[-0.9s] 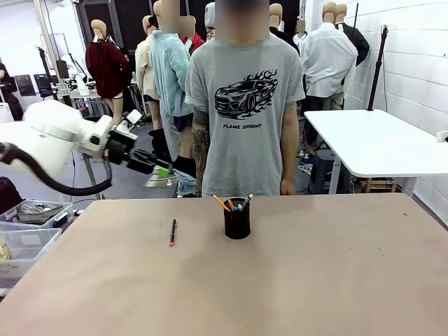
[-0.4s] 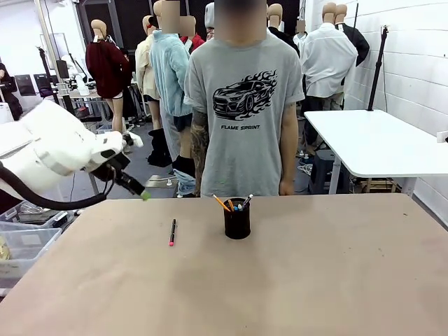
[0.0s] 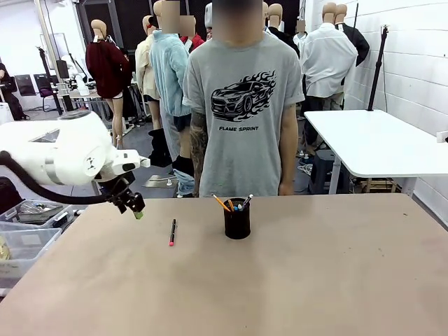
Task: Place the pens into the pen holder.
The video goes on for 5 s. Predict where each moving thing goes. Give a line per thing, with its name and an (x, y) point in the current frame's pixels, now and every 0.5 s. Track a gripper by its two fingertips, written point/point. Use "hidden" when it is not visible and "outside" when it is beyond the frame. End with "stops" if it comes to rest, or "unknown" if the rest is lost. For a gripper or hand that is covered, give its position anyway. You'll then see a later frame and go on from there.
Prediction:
black pen with pink end: (172, 232) (172, 232) (172, 232) (172, 233) (171, 233) (165, 234) (164, 232) (179, 206) (195, 177) (212, 168) (229, 176)
robot's left gripper: (139, 217)/(125, 211) (153, 218)/(138, 214) (172, 223)/(155, 222) (177, 226)/(160, 225) (175, 230)/(158, 228) (169, 232)/(164, 231) (168, 231)/(165, 230) (177, 202)/(175, 202) (205, 168)/(203, 168) (212, 164)/(211, 164) (232, 170)/(232, 170)

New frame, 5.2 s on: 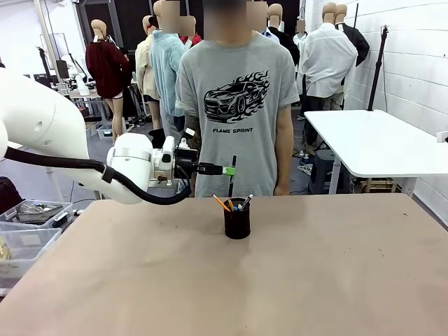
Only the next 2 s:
black pen with pink end: (232, 178) (235, 188) (236, 204) (236, 213) (236, 213)
robot's left gripper: (235, 174)/(234, 173) (239, 185)/(238, 185) (236, 190)/(234, 188) (209, 183)/(205, 178) (122, 183)/(112, 175)

